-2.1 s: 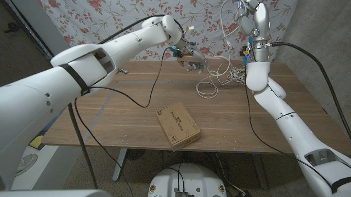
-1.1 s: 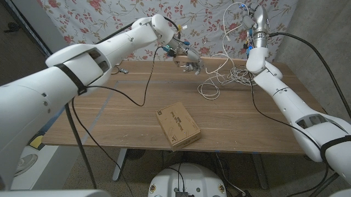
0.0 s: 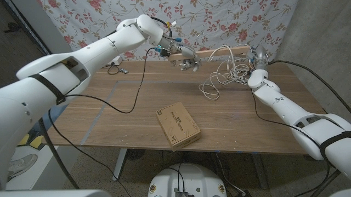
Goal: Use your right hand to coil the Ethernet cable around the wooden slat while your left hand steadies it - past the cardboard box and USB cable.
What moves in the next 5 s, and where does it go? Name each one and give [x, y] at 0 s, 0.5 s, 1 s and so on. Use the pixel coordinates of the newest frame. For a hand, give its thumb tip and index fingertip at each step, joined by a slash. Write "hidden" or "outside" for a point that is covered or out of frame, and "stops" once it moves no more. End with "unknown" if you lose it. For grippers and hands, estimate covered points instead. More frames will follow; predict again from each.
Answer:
wooden slat: [210, 53] [208, 49] [206, 47] [205, 47] [204, 47] [203, 47] [204, 48] [206, 49] [208, 53] [210, 58] [211, 60]
white Ethernet cable: [229, 73] [229, 73] [229, 74] [233, 76] stops
left robot hand: [200, 62]/[194, 70] [198, 60]/[194, 68] [198, 58]/[193, 66] [197, 58]/[193, 66] [196, 58]/[192, 66] [196, 58]/[192, 65] [197, 59]/[193, 66] [199, 60]/[195, 67] [201, 62]/[196, 70] [204, 65]/[198, 73] [205, 67]/[200, 74]
right robot hand: [250, 52]/[253, 49] [246, 63]/[250, 61] [251, 75]/[254, 73] [261, 85]/[265, 83] [272, 89]/[276, 87] [279, 86]/[282, 85] [279, 69]/[282, 67] [279, 53]/[282, 50] [268, 31]/[270, 27] [257, 8]/[259, 5] [240, 2]/[241, 0]

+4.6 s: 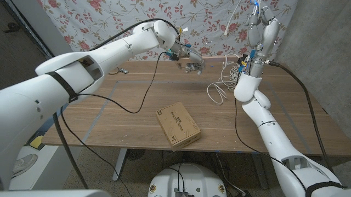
wooden slat: [211, 59] [211, 60] [211, 60] [210, 61] [209, 61] [209, 62] [208, 62] [208, 62] [208, 63] [207, 66] [204, 71]
left robot hand: [204, 66]/[199, 73] [205, 67]/[200, 75] [205, 68]/[200, 75] [204, 68]/[198, 75] [203, 68]/[197, 75] [202, 68]/[196, 75] [201, 68]/[196, 76] [201, 69]/[195, 76] [199, 70]/[194, 77] [198, 72]/[193, 80] [197, 79]/[193, 85]
right robot hand: [254, 4]/[257, 0] [235, 4]/[236, 1] [213, 14]/[215, 10] [203, 28]/[203, 26] [201, 32]/[194, 38] [201, 34]/[191, 39] [202, 38]/[190, 39] [201, 48]/[189, 42] [201, 46]/[193, 32] [204, 34]/[199, 16] [211, 23]/[206, 10]

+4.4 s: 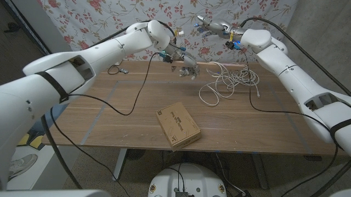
wooden slat: [208, 65] [205, 70] [201, 76] [198, 81] [190, 89] [188, 94] [189, 92] [190, 92] [191, 99] stops
brown cardboard box: [178, 126] [178, 126] [178, 126] [178, 126] [178, 126] [178, 126] [178, 126] [179, 125] [174, 116] stops
left robot hand: [198, 71]/[192, 79] [197, 77]/[193, 84] [197, 84]/[193, 89] [196, 90]/[193, 95] [192, 97]/[189, 102] [190, 103]/[186, 108] [190, 101]/[184, 109] [191, 98]/[178, 105] [190, 95]/[178, 99] [190, 82]/[175, 84] [190, 59]/[177, 53]
right robot hand: [202, 36]/[197, 17] [210, 25]/[205, 11] [217, 14]/[212, 6] [224, 3]/[219, 1] [225, 2]/[220, 0] [225, 2]/[221, 0] [225, 3]/[221, 0] [225, 3]/[221, 0] [225, 3]/[221, 0] [220, 4]/[221, 0] [219, 9]/[221, 0]

